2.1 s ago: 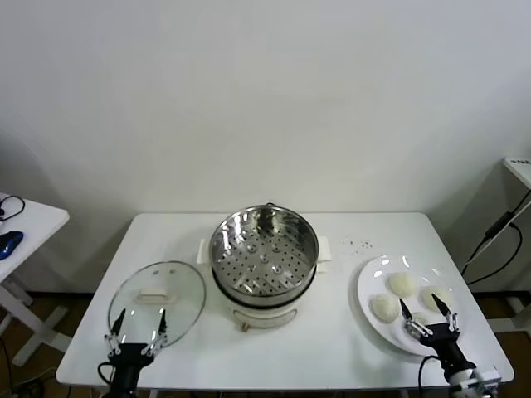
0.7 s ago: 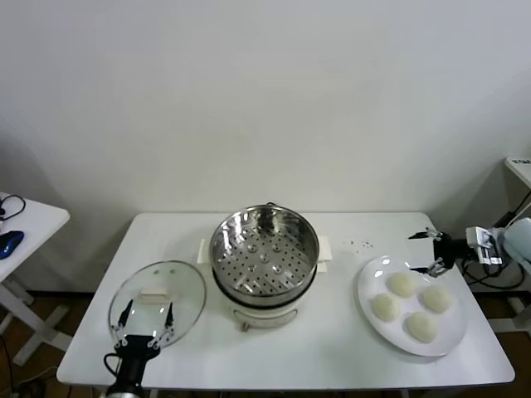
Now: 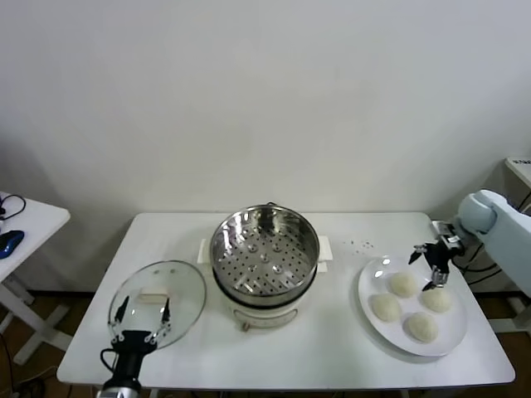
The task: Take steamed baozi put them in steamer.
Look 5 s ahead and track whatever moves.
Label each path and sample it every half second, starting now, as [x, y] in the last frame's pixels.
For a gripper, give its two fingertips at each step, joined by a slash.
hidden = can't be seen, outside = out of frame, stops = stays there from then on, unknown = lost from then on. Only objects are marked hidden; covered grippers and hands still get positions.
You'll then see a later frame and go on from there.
white steamed baozi: [402, 284] [402, 284] [402, 284] [402, 284] [401, 279] [380, 243] [335, 218] [283, 212] [274, 226] [270, 232] [270, 233]
robot's right gripper: [408, 265]/[420, 293] [400, 270]/[411, 297] [397, 272]/[409, 298] [397, 274]/[407, 298] [396, 271]/[406, 294] [374, 235]/[389, 258] [318, 194]/[343, 210] [268, 211]/[296, 218] [259, 228]/[285, 233] [255, 234]/[281, 239] [252, 236]/[282, 240]

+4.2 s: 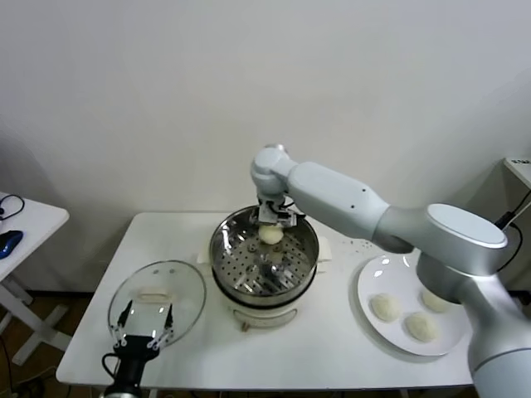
white steamed baozi: [385, 307] [385, 307] [385, 307] [385, 307] [385, 307] [385, 307] [385, 307] [385, 307] [385, 307] [369, 277] [348, 240]
robot's right gripper: [257, 232]/[283, 236] [254, 235]/[283, 240] [254, 232]/[284, 236] [287, 208]/[316, 224] [355, 226]/[375, 254] [377, 273]/[392, 303] [382, 289]/[395, 319] [379, 293]/[391, 323] [379, 298]/[390, 323] [382, 287]/[392, 311] [366, 233]/[374, 256]

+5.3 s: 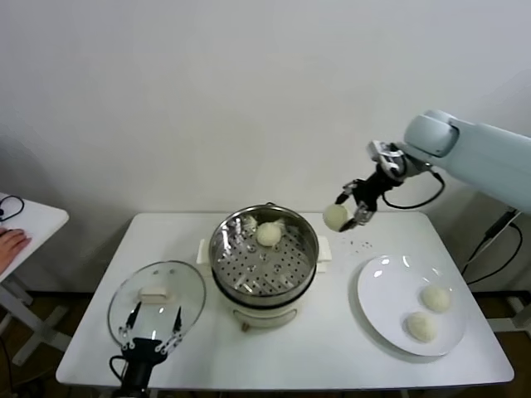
white steamed baozi: [336, 217] [300, 229] [263, 241] [241, 250] [239, 255] stops
robot's right gripper: [335, 211]/[342, 235] [279, 218]/[284, 241] [244, 235]/[250, 257] [237, 245]/[243, 266] [236, 248]/[242, 270] [237, 244]/[245, 270] [260, 229]/[272, 256] [326, 234]/[344, 264] [390, 275]/[408, 307] [411, 304]/[430, 336] [414, 312]/[432, 344]

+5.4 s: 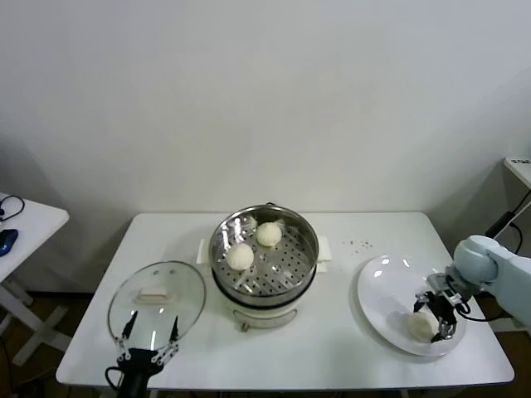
white steamed baozi: [421, 327] [406, 298] [391, 269] [357, 240] [311, 247] [278, 260] [267, 271] [264, 279] stops
robot's right gripper: [413, 315]/[430, 345] [412, 312]/[427, 339] [391, 277]/[409, 304] [345, 229]/[372, 248] [293, 240]/[324, 247] [261, 261]/[291, 261] [249, 279]/[279, 276] [248, 284]/[277, 281] [250, 286]/[279, 283] [251, 285]/[284, 282] [253, 269]/[287, 267]

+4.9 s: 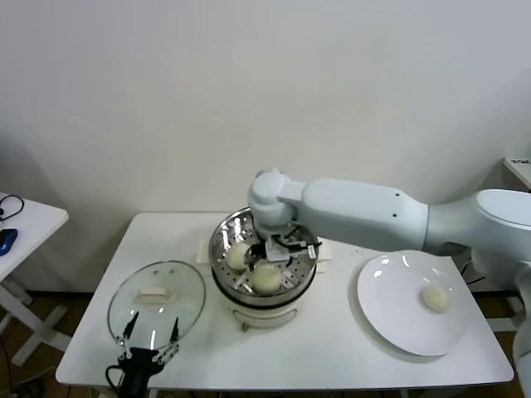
white steamed baozi: [436, 298] [436, 298] [436, 298] [436, 298] [436, 298] [436, 298] [429, 290] [423, 282] [417, 274] [362, 229] [312, 224]
robot's left gripper: [136, 315]/[174, 319] [138, 311]/[176, 316] [144, 302]/[182, 308] [148, 301]/[186, 307] [145, 306]/[183, 312] [146, 306]/[184, 312] [146, 307]/[183, 312] [146, 308]/[184, 313] [148, 305]/[185, 310] [155, 301]/[193, 307] [164, 298]/[201, 306]
robot's right gripper: [252, 274]/[286, 272] [275, 238]/[310, 248] [364, 223]/[386, 251] [418, 259]/[436, 289] [434, 276]/[449, 305] [433, 284]/[447, 312] [430, 287]/[444, 315] [430, 286]/[442, 311] [415, 268]/[424, 292] [364, 217]/[369, 240] [312, 214]/[316, 237]

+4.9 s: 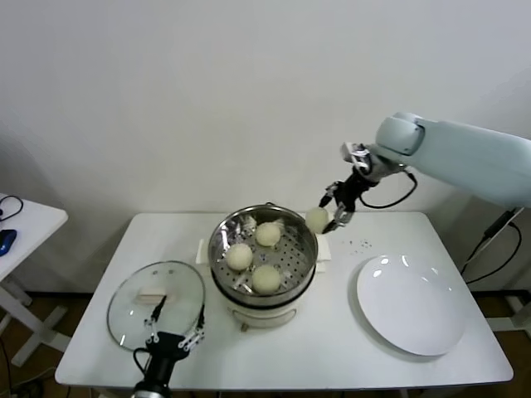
white steamed baozi: [318, 221] [287, 238] [288, 248] [290, 250] [292, 252] stops
robot's left gripper: [163, 298]/[200, 306] [167, 298]/[203, 306] [166, 298]/[202, 305] [167, 297]/[204, 305] [168, 297]/[204, 305] [166, 296]/[202, 304] [159, 290]/[195, 297] [154, 292]/[192, 299] [146, 288]/[182, 298] [141, 284]/[161, 303] [145, 283]/[153, 304]
robot's right gripper: [321, 212]/[326, 235] [288, 229]/[293, 252] [287, 240]/[292, 261] [291, 243]/[298, 264] [289, 240]/[297, 265] [288, 227]/[296, 253] [302, 204]/[305, 235] [330, 180]/[319, 209] [371, 180]/[346, 200] [396, 221]/[368, 232] [406, 235]/[377, 244]

